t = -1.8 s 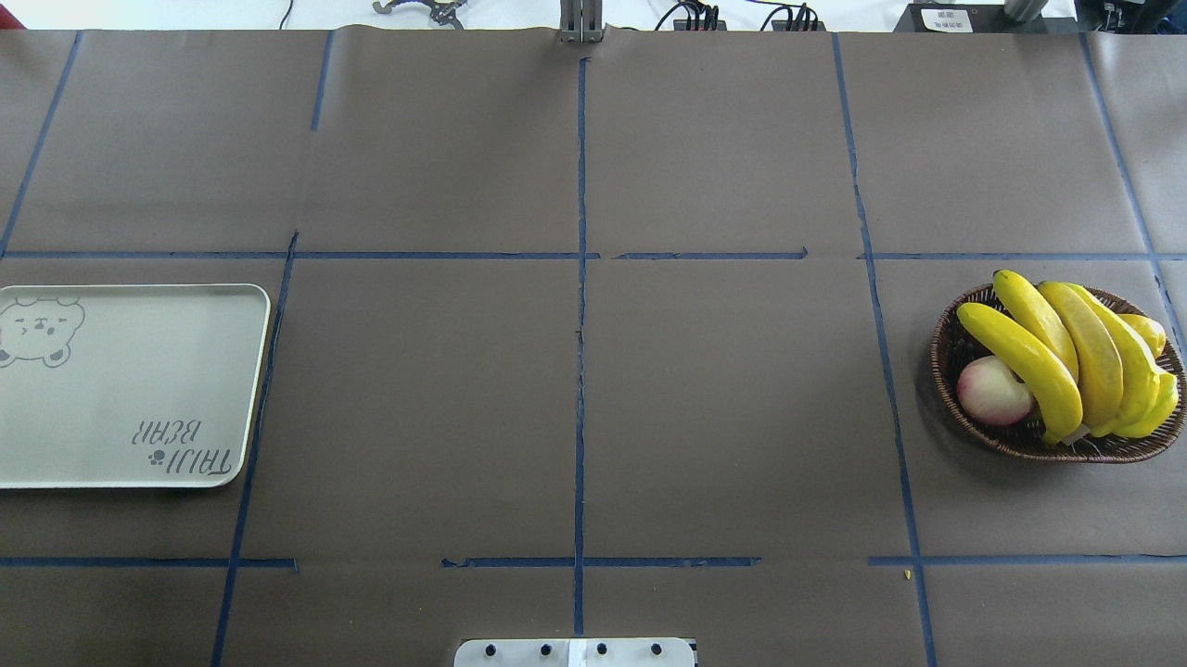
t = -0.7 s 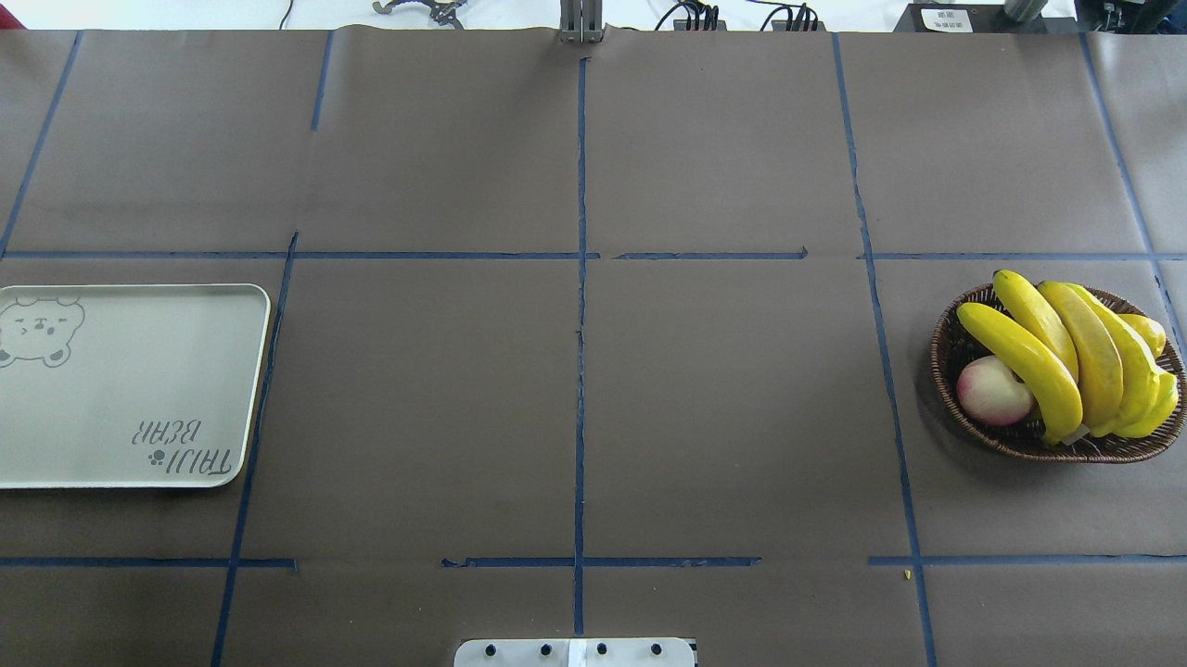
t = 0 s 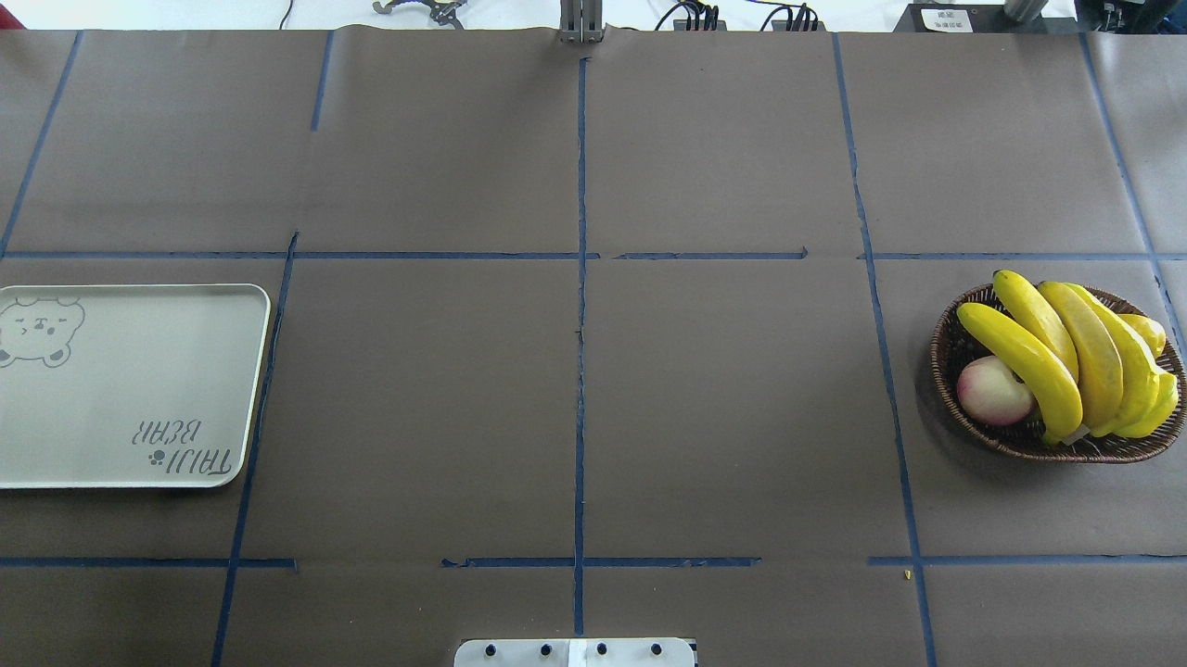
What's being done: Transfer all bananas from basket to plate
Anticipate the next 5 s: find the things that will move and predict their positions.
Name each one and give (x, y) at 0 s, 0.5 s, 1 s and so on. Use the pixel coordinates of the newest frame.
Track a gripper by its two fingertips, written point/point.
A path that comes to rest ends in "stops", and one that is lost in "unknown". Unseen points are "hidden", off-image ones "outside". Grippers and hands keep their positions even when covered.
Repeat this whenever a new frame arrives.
smooth yellow banana: (1031, 365) (1031, 365) (1031, 365) (1031, 365) (1031, 365) (1031, 365) (1031, 365) (1031, 365) (1031, 365) (1026, 367) (989, 338)
robot's right gripper: outside outside (1110, 223)/(1178, 211) (1028, 296)/(1096, 279) (1009, 351)/(1070, 330) (995, 368)/(1053, 345) (1003, 376)/(1063, 352) (1017, 387)/(1077, 363) (1015, 393)/(1073, 369) (1021, 392)/(1060, 376) (1029, 380)/(1054, 370)

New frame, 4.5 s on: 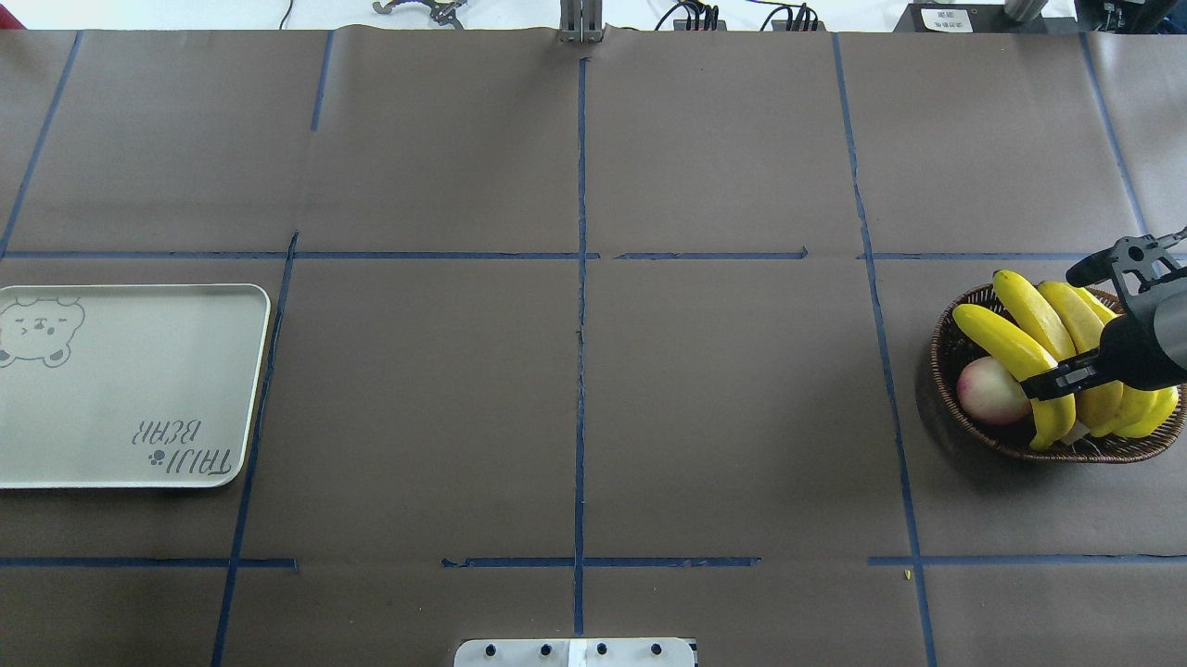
smooth yellow banana: (1026, 367) (985, 335) (944, 303) (850, 284) (688, 282) (597, 312) (580, 324) (570, 323) (568, 322) (569, 321) (504, 275)
robot's left gripper: outside outside outside outside/(7, 184) (124, 170)/(178, 141) (345, 171)/(397, 118) (476, 211)/(529, 153) (546, 264)/(601, 206) (566, 285)/(612, 240) (580, 276)/(602, 253) (517, 230)/(538, 208)
robot's right gripper: (1022, 391)/(1058, 377) (1031, 378)/(1056, 368) (1009, 339)/(1034, 333) (824, 273)/(850, 280) (665, 280)/(691, 292) (584, 329)/(610, 339) (568, 343)/(595, 353) (557, 342)/(584, 352) (555, 341)/(583, 350) (552, 335)/(591, 349) (570, 326)/(637, 352)

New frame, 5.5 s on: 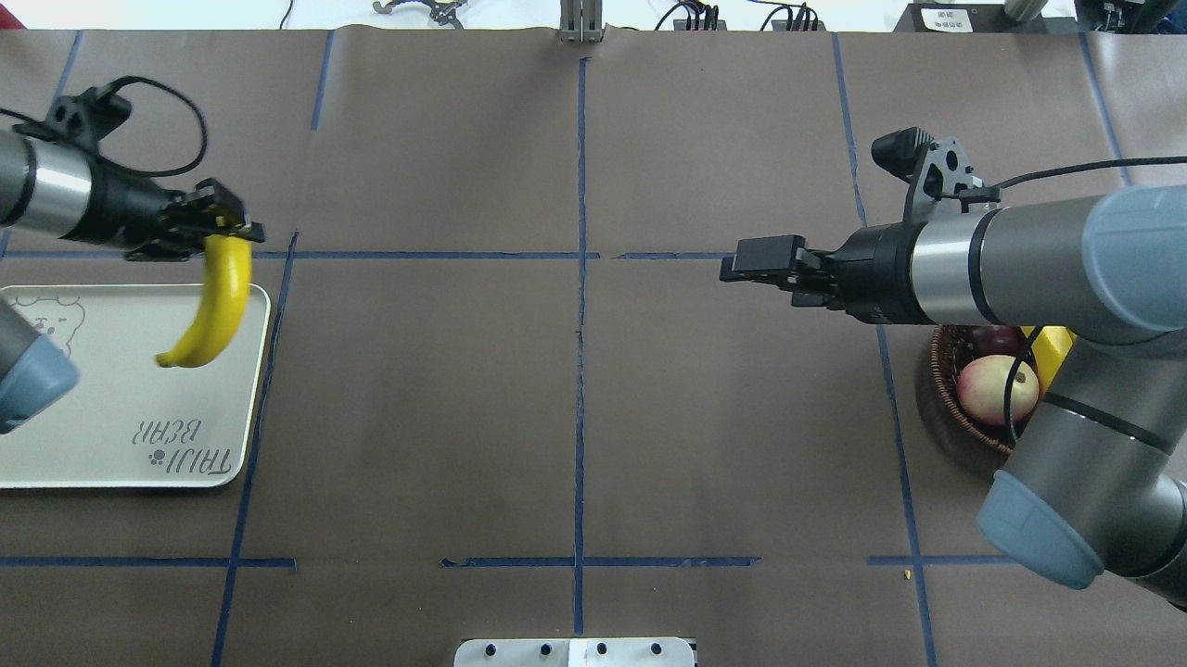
smooth yellow banana: (217, 293) (128, 325) (39, 358) (34, 370) stops
robot's left gripper: (252, 244)/(273, 231) (69, 317)/(94, 314) (33, 333)/(59, 331) (36, 333)/(64, 331) (27, 328)/(91, 323) (47, 276)/(112, 264) (54, 262)/(123, 245) (66, 257)/(134, 238) (84, 252)/(152, 230) stops
robot's right gripper: (722, 273)/(786, 296) (836, 263)/(906, 267) (855, 260)/(925, 262) (858, 259)/(928, 261) (877, 259)/(947, 262) (973, 290)/(1043, 282) (1077, 319)/(1148, 306) (1155, 354)/outside (1155, 371)/outside (1135, 386)/(1182, 379) (1128, 388)/(1164, 382)

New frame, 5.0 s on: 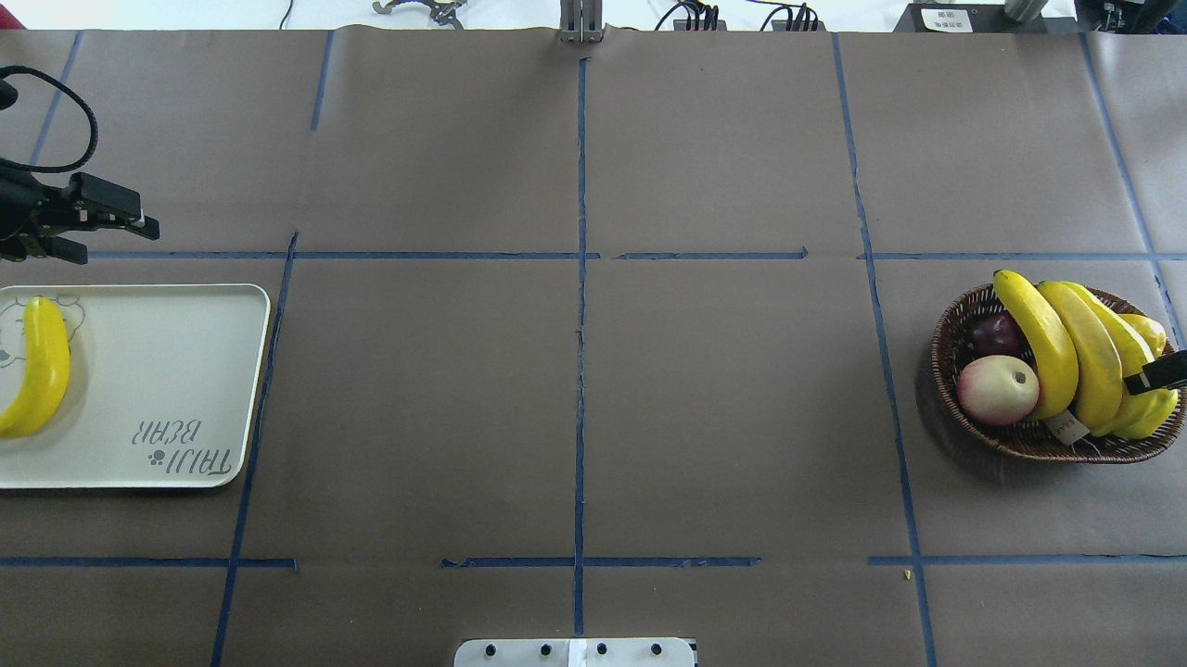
slender long-stemmed banana: (1128, 358) (1142, 337) (1164, 299) (1142, 241) (964, 193) (748, 215) (644, 280) (611, 310) (608, 315) stops
robot's left gripper: (88, 255)/(156, 233) (89, 254)/(157, 232) (92, 252)/(159, 230) (107, 245)/(173, 223) (203, 224)/(266, 191) (357, 228)/(417, 176) (460, 249)/(522, 197) (550, 261)/(613, 209) (578, 287)/(640, 237) (607, 282)/(630, 264) (602, 274)/(625, 257)
robot's right gripper: (1127, 388)/(1165, 382) (1141, 377)/(1162, 373) outside (1185, 283)/outside (967, 209)/(986, 215) (735, 246)/(758, 254) (626, 335)/(651, 338) (606, 356)/(632, 359) (603, 356)/(629, 358) (604, 355)/(630, 357) (601, 352)/(652, 357)

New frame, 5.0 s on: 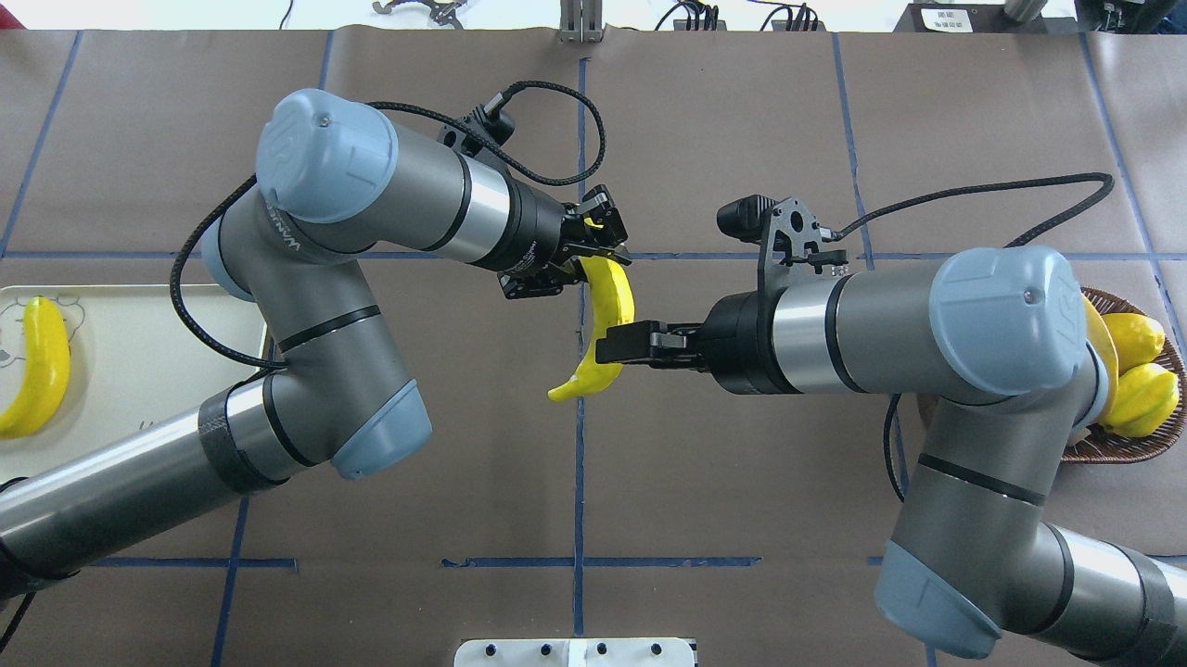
slender long-stemmed banana: (605, 311) (520, 281) (272, 313) (169, 349) (96, 377) (93, 382) (93, 382) (93, 382) (93, 382) hidden hidden
robot's left gripper: (603, 276)/(626, 258) (529, 243)/(552, 227) (296, 273)/(320, 262) (154, 335)/(179, 328) (104, 343)/(132, 338) (56, 328)/(131, 316) (103, 312)/(176, 301) (178, 281)/(250, 266) (239, 287)/(310, 265) (253, 293)/(323, 272) (260, 299)/(330, 276)
robot's right gripper: (601, 352)/(650, 357) (648, 337)/(717, 347) (807, 249)/(870, 267) (872, 241)/(934, 254) (874, 241)/(935, 254) (875, 241)/(936, 254) (924, 240)/(985, 252) (1051, 305)/(1115, 298) (1094, 353)/(1162, 339) (1077, 373)/(1144, 357) (1081, 378)/(1137, 364)

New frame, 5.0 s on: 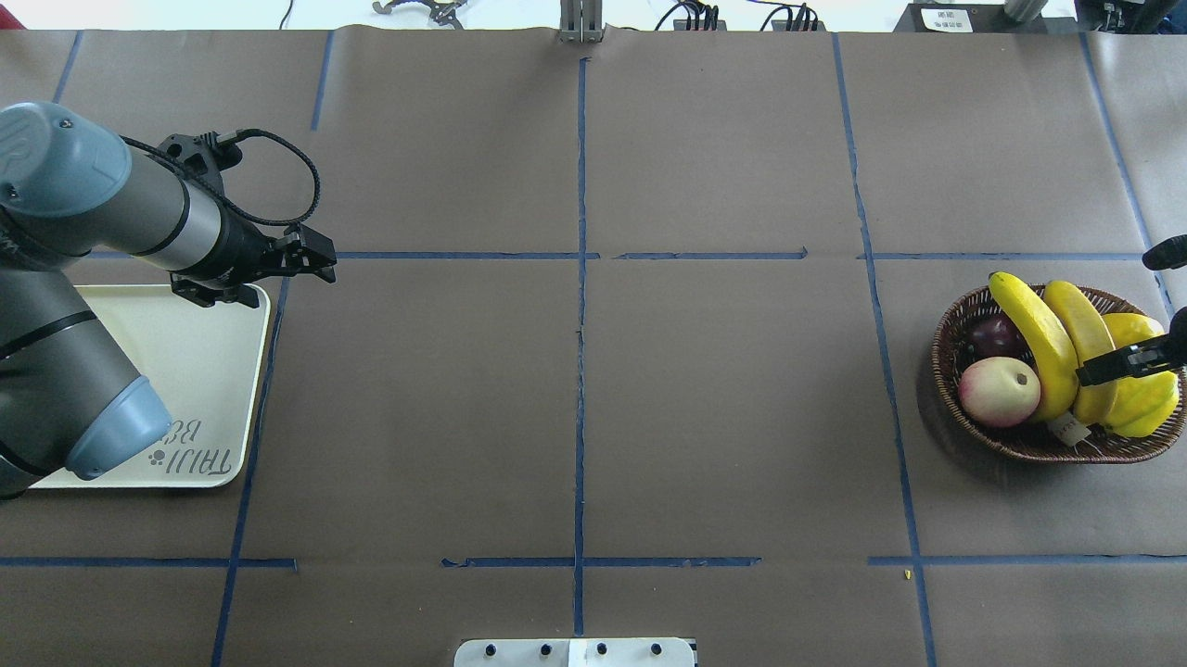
darker yellow banana: (1090, 352) (1091, 352) (1095, 352) (1117, 327) (1140, 302) (1162, 277) (970, 245) (798, 253) (678, 307) (609, 337) (597, 340)
robot's left gripper: (260, 299)/(330, 276) (261, 299)/(331, 277) (261, 299)/(331, 277) (262, 298)/(332, 276) (263, 297)/(333, 274) (273, 295)/(342, 270) (324, 270)/(391, 238) (390, 244)/(447, 195) (435, 232)/(488, 170) (501, 254)/(555, 189) (544, 288)/(600, 228)
robot's right gripper: (1081, 378)/(1137, 364) (1083, 380)/(1139, 367) (1085, 381)/(1139, 369) (1094, 379)/(1125, 372) (1147, 358)/(1176, 353) (1173, 307)/outside (975, 243)/(1000, 252) (744, 277)/(771, 288) (635, 346)/(663, 352) (584, 372)/(614, 376) (578, 373)/(608, 377)

